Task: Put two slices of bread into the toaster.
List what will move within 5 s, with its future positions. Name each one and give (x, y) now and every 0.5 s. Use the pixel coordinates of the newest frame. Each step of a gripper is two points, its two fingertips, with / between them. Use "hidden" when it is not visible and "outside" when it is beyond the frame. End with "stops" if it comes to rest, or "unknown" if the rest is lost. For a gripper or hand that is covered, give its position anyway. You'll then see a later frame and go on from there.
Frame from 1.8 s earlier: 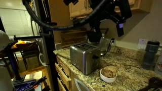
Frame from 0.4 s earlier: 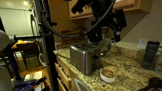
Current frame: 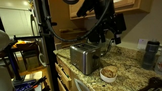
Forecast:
gripper: (118, 43)/(104, 42) (119, 47)/(110, 45) (120, 51)/(115, 48) (118, 53)/(115, 49) (118, 58)/(117, 54) (117, 61)/(115, 56) (117, 62)/(115, 57) (116, 67)/(116, 62) (118, 68)/(118, 62) (117, 69)/(117, 63) (115, 67)/(116, 62)

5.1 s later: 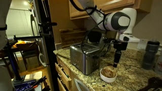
large bread slice: (110, 71) (109, 72) (109, 72) (110, 72) (110, 72) (110, 72) (110, 72) (111, 70) (111, 68) (111, 63) (111, 59)
gripper: (115, 67)/(116, 62) (115, 71)/(116, 66) (116, 73)/(116, 68) (116, 71)/(117, 69) (116, 71)/(116, 69) (117, 70)/(117, 69) (117, 69)/(117, 69) (117, 67)/(117, 66) (117, 64)/(117, 63) (117, 58)/(118, 57) (118, 55)/(118, 55)

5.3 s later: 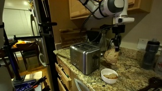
large bread slice: (111, 56) (107, 50) (103, 48) (96, 45) (90, 41) (89, 41) (90, 42) (90, 44) (89, 44) (88, 44) (87, 47)
gripper: (117, 51)/(118, 51) (110, 44)/(111, 44) (105, 43)/(106, 43) (99, 38)/(100, 38) (94, 35)/(95, 35) (92, 35)/(93, 35) (94, 37)/(94, 36) (94, 39)/(95, 38) (93, 38)/(94, 38) (91, 38)/(92, 38) (90, 41)/(91, 40)

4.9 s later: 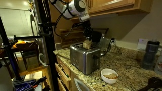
large bread slice: (87, 46) (87, 51) stops
gripper: (90, 40)/(91, 40) (89, 41)/(93, 39) (88, 42)/(94, 39) (89, 42)/(94, 39) (91, 42)/(97, 39) (96, 43)/(103, 39) (99, 46)/(108, 42) (102, 50)/(112, 46) (108, 52)/(116, 48) (109, 55)/(114, 50) (109, 60)/(110, 54)

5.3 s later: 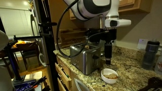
gripper: (109, 64)/(108, 57) (108, 69)/(106, 61) (108, 73)/(105, 65) (114, 74)/(109, 65) (115, 75)/(110, 66) (115, 77)/(109, 68) (117, 80)/(109, 70) (119, 80)/(110, 70) (119, 80)/(110, 71) (119, 80)/(111, 72) (118, 78)/(114, 74)

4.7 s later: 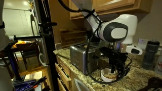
brown-crusted bread slice: (110, 77) (110, 76) (111, 75) (112, 74) (113, 70) (115, 66) (113, 59) (110, 51) (104, 47) (97, 43) (91, 39)
white bowl: (109, 76) (109, 76) (110, 75) (112, 75) (113, 74) (114, 74) stops
gripper: (118, 79)/(112, 73) (118, 78)/(114, 74) (118, 76)/(116, 74) (119, 74)/(118, 73) (121, 71)/(119, 69) (123, 66)/(121, 65) (120, 58)/(119, 57) (115, 48)/(114, 48) (107, 41)/(106, 41) (99, 37)/(99, 37) (93, 36)/(93, 36)

